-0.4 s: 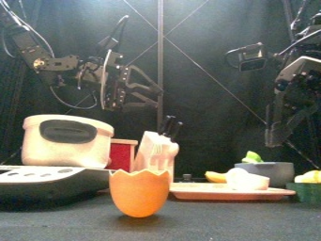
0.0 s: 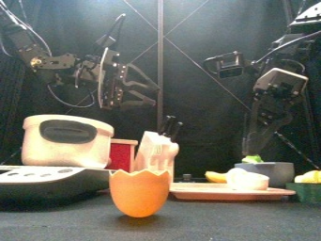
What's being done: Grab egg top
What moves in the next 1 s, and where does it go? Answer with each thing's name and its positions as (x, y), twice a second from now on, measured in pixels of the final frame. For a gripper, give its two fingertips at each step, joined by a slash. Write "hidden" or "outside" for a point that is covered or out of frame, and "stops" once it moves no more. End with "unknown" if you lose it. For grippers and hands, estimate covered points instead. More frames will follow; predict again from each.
small white bowl: (252, 182) (250, 182) (243, 181)
left gripper: (160, 89)/(155, 103) (152, 97)/(147, 108) (148, 101)/(143, 112)
right gripper: (248, 157)/(244, 154) (235, 188)/(232, 179) (232, 187)/(229, 180)

